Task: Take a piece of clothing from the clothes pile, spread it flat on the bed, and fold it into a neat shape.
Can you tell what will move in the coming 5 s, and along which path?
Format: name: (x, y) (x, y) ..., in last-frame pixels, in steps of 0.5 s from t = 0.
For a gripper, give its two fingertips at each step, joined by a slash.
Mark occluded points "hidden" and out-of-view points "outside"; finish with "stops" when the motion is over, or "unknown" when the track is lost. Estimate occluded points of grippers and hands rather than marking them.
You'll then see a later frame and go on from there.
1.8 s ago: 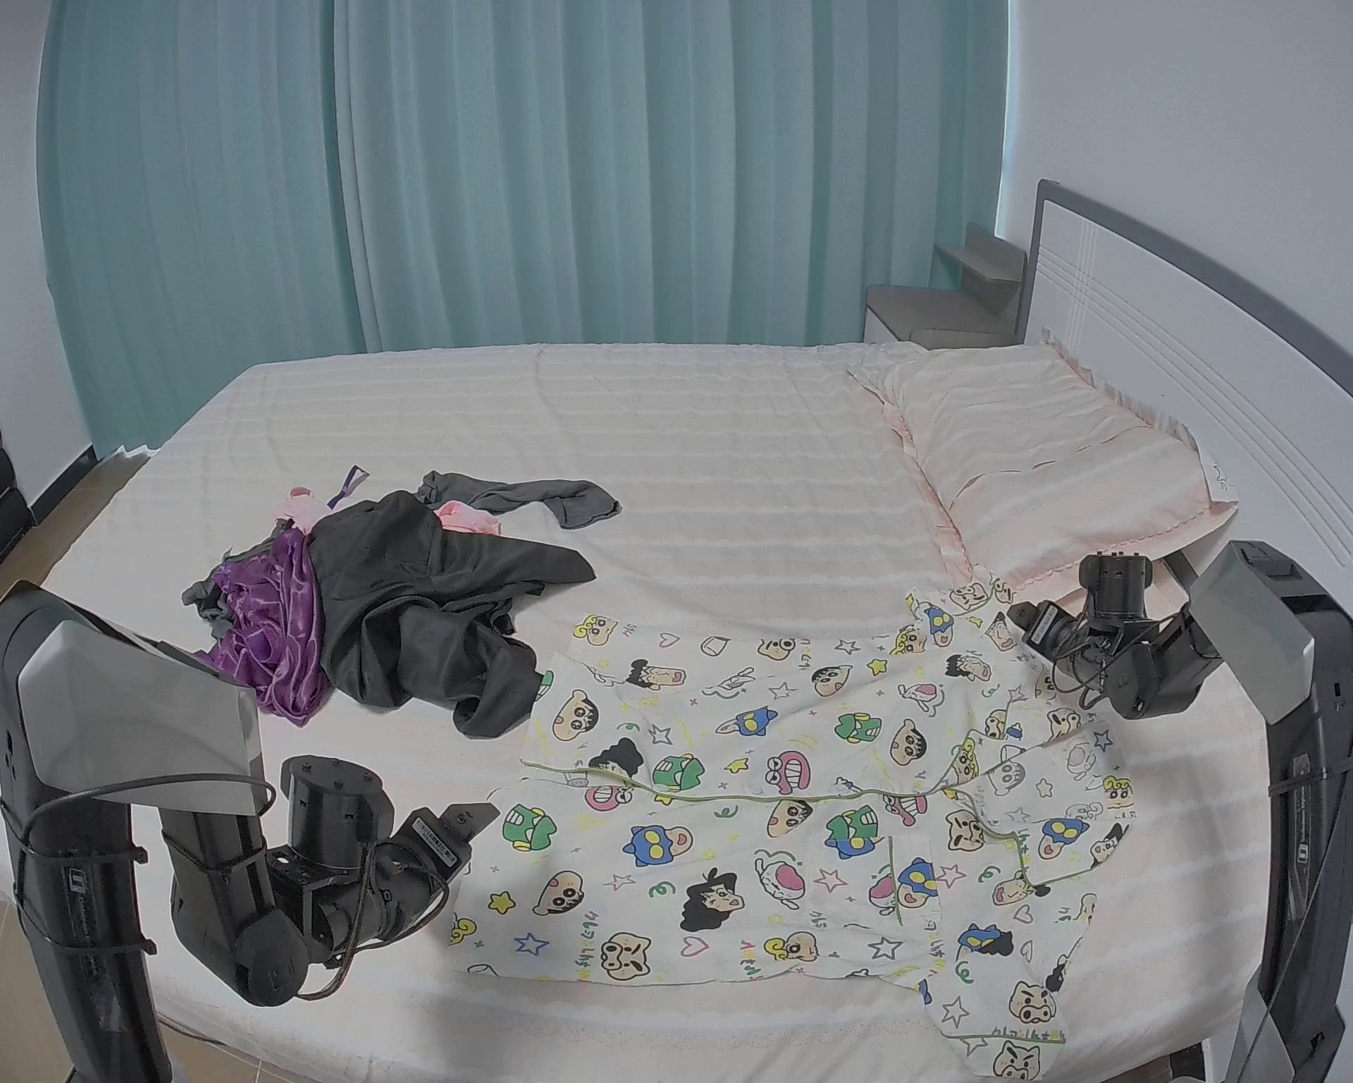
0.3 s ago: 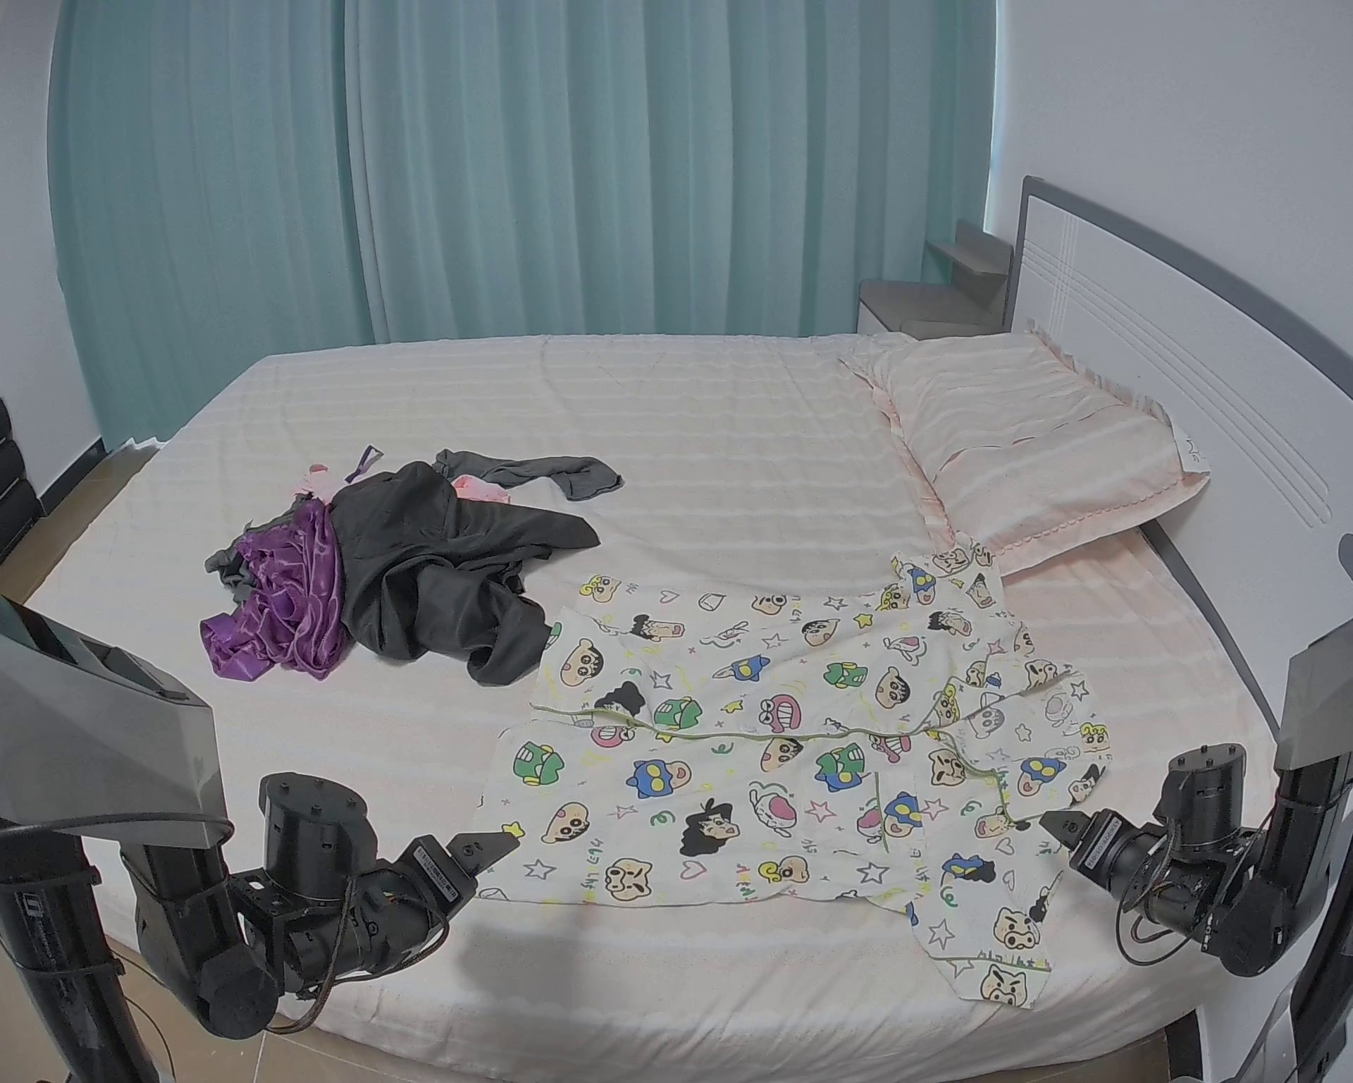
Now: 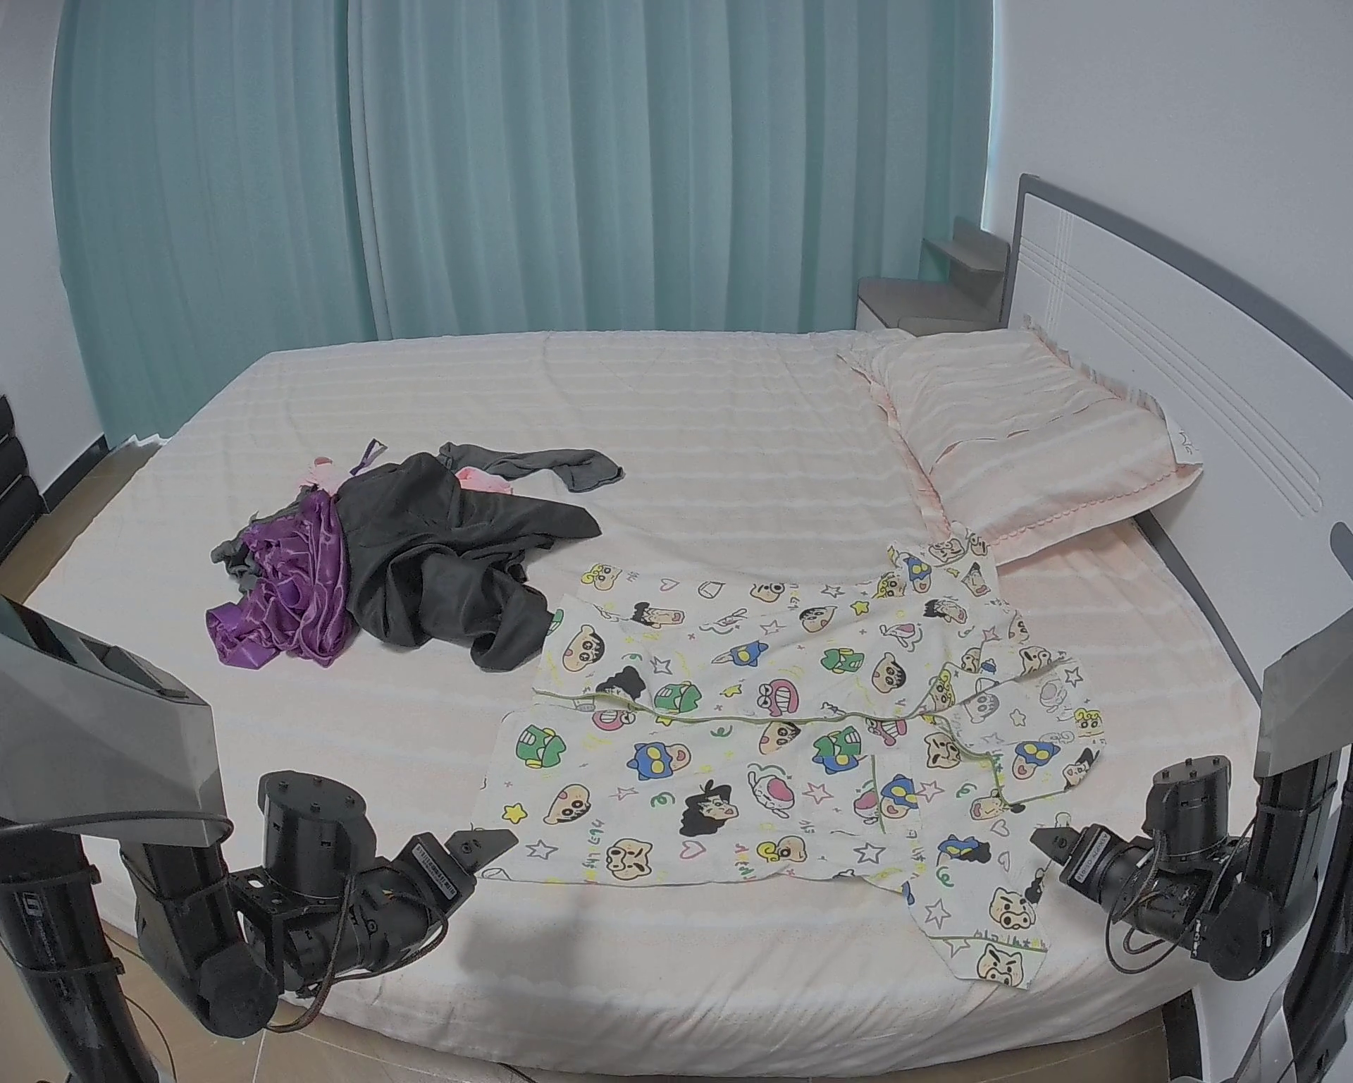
white cartoon-print shirt: (812, 738) (803, 706) stops
robot's left gripper: (450, 905)/(511, 840) (451, 904)/(512, 840) (442, 898)/(503, 833) (417, 899)/(479, 837) stops
robot's right gripper: (1039, 836)/(1103, 879) (1036, 828)/(1098, 875) (1034, 838)/(1096, 884) (1020, 872)/(1082, 915) (982, 890)/(1045, 932) (980, 900)/(1019, 928) (1022, 873)/(1024, 875) (1054, 852)/(1056, 854) (1056, 829)/(1059, 830) (1041, 855)/(1067, 859) (1015, 850)/(1091, 864)

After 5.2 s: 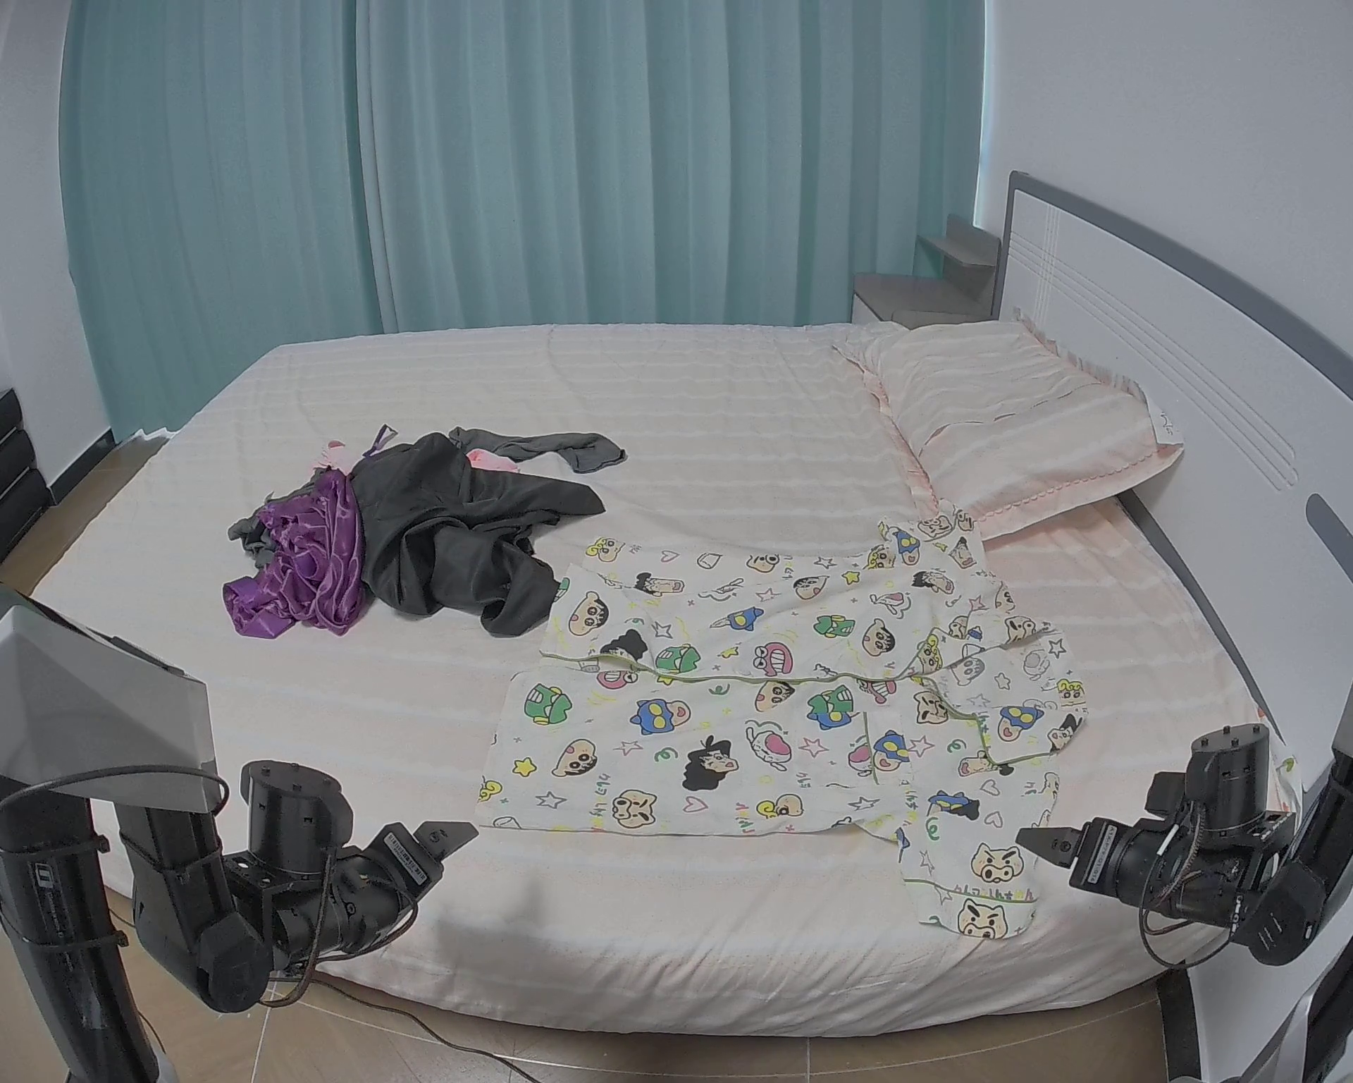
robot's left gripper: (412, 895)/(472, 832) (429, 862)/(487, 798) (453, 825)/(521, 766) (477, 818)/(554, 771) (509, 799)/(516, 794) (500, 757)/(503, 754) (501, 753)/(504, 750) (497, 741)/(500, 738) (497, 747)/(500, 744) stops
robot's right gripper: (1022, 836)/(1093, 857) (1015, 819)/(1079, 852) (1013, 825)/(1075, 859) (1010, 827)/(1073, 861) (1006, 853)/(1069, 885) (978, 881)/(1044, 906) (1017, 860)/(1020, 861) (1012, 850)/(1042, 856) (983, 877)/(1050, 865) (978, 893)/(1034, 866) (1010, 898)/(1012, 896)

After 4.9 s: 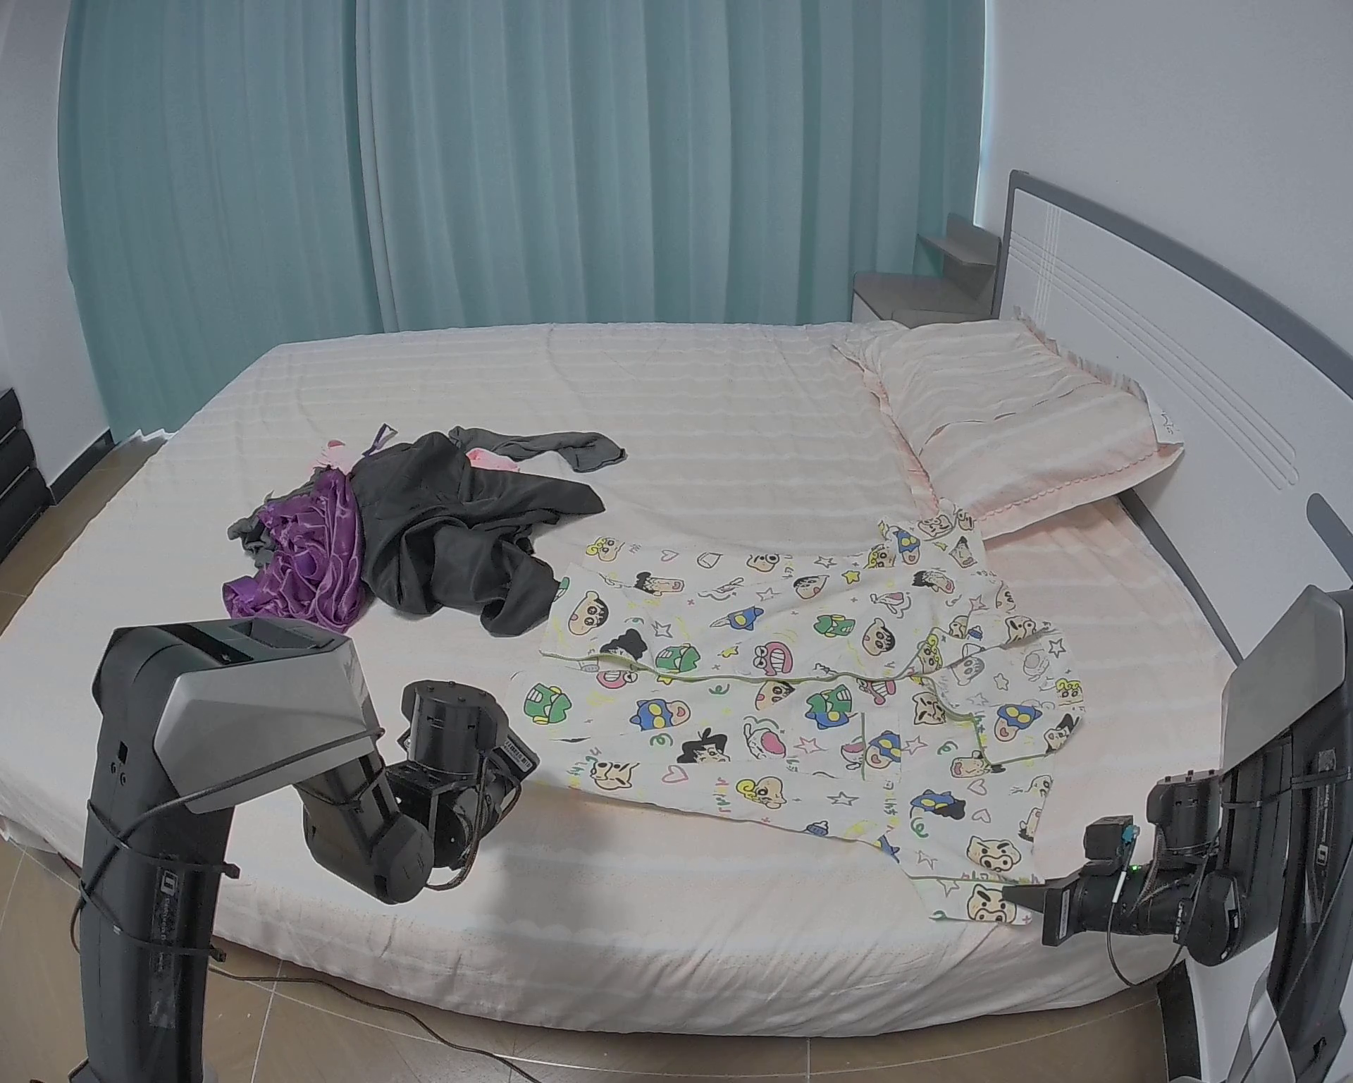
white cartoon-print shirt: (808, 704) (803, 713) (798, 723) (793, 743) (786, 777) (782, 799) (782, 797) (784, 778) (784, 766) (784, 753) (786, 746)
robot's left gripper: (499, 754)/(502, 751) (502, 763)/(505, 760) (485, 818)/(489, 816) (479, 862)/(484, 860) (455, 915)/(459, 914) (445, 960)/(450, 959) (444, 943)/(449, 941) (459, 867)/(464, 865) (473, 816)/(477, 812) (483, 767)/(487, 764) (491, 740)/(494, 736)
robot's right gripper: (1007, 891)/(1009, 890) (1024, 905)/(1026, 905) (1038, 921)/(1040, 921) (1053, 947)/(1055, 946) (1064, 986)/(1067, 985) (1080, 1012)/(1082, 1011) (1075, 957)/(1078, 955) (1067, 872)/(1069, 871) (1053, 827)/(1055, 827) (1041, 765)/(1043, 766) (1031, 742)/(1033, 742)

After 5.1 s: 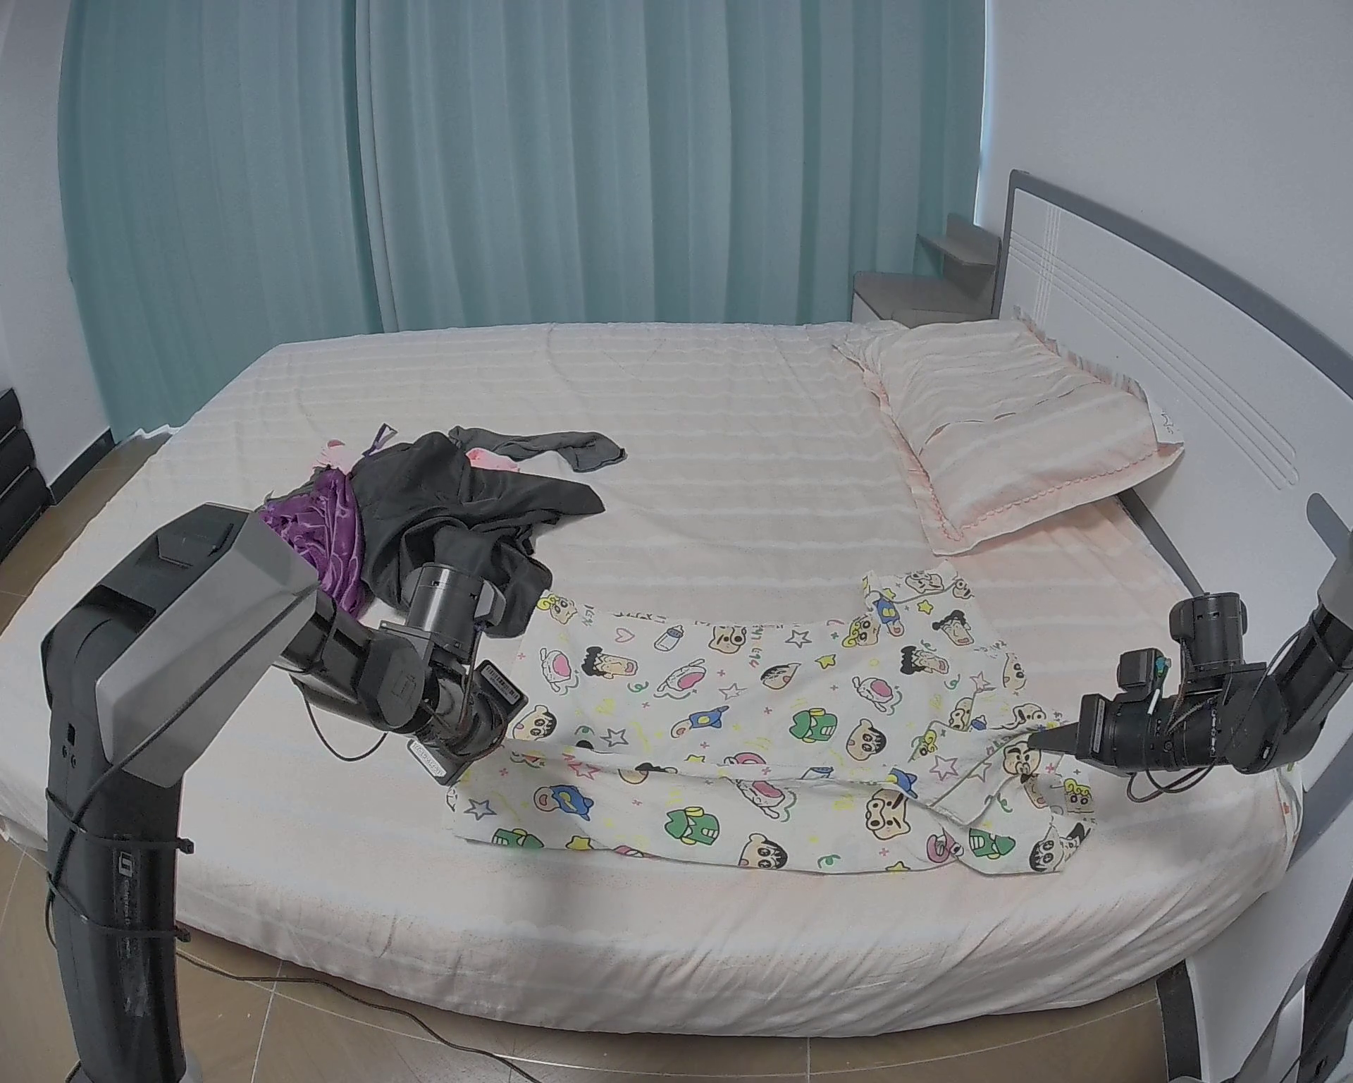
robot's left gripper: (495, 738)/(498, 735) (466, 765)/(528, 702) (441, 783)/(498, 709) (431, 856)/(484, 765) (438, 860)/(489, 767) stops
robot's right gripper: (1031, 741)/(1033, 742) (1009, 729)/(1059, 756) (1035, 695)/(1074, 765) (978, 721)/(1021, 794) (962, 725)/(1005, 795) (969, 743)/(996, 783) (991, 765)/(993, 769) (1007, 764)/(1010, 767) (1018, 764)/(1020, 768) (1021, 782)/(1024, 785) (1020, 787)/(1030, 796)

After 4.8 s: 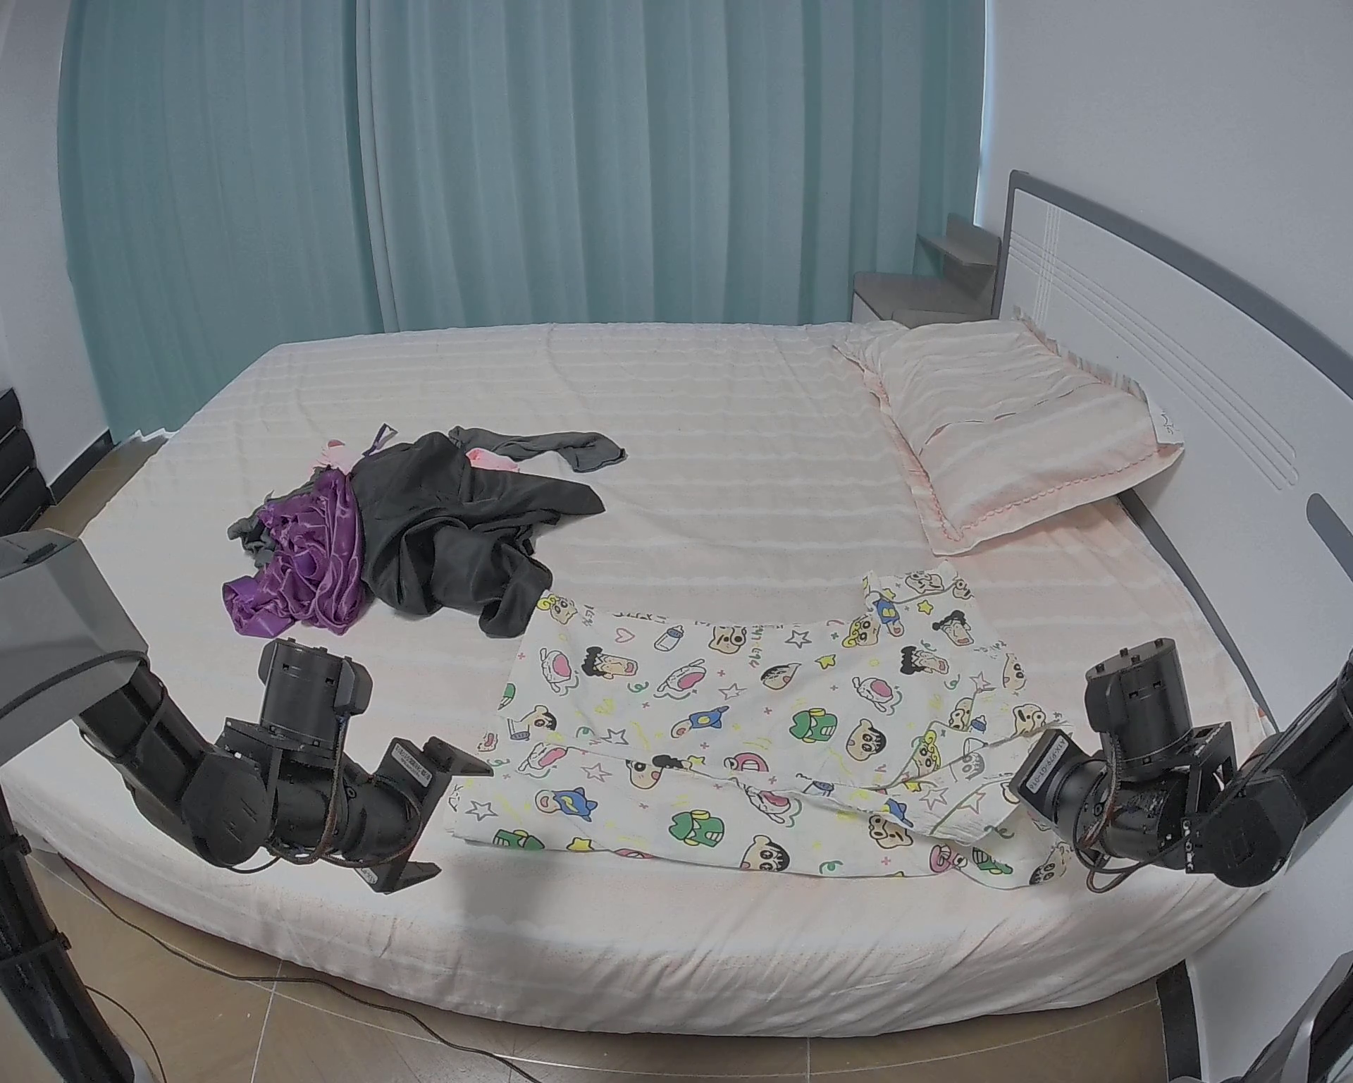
robot's right gripper: (1022, 787)/(1026, 790) (987, 783)/(1061, 843) (981, 743)/(1035, 823) (972, 752)/(1018, 826) (982, 770)/(1027, 840) (972, 759)/(1017, 828) (991, 789)/(993, 793) (1017, 792)/(1019, 795) (1020, 810)/(1023, 812) (995, 828)/(1049, 870) (899, 813)/(978, 859)

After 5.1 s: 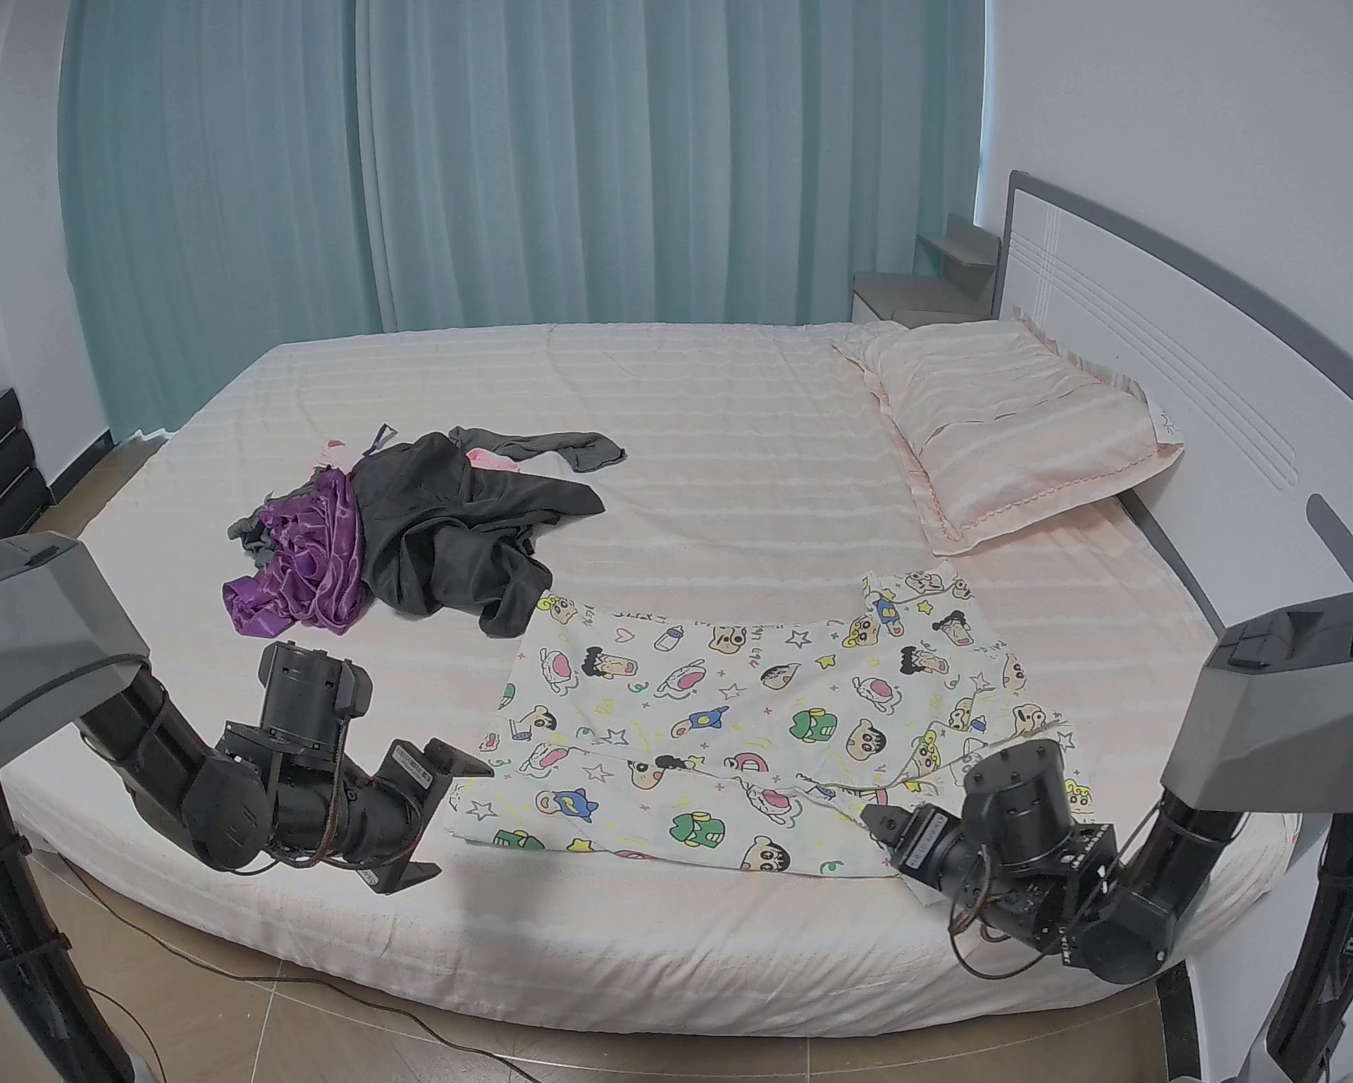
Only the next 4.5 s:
white cartoon-print shirt: (786, 747) (786, 747) (786, 745) (789, 742) (789, 742) (789, 742) (791, 764) (797, 795) (803, 818) (783, 825)
robot's right gripper: (872, 809)/(954, 854) (777, 812)/(864, 851) (788, 766)/(875, 794) (793, 750)/(880, 778) (849, 745)/(929, 786) (876, 759)/(948, 802) (928, 740)/(992, 798) stops

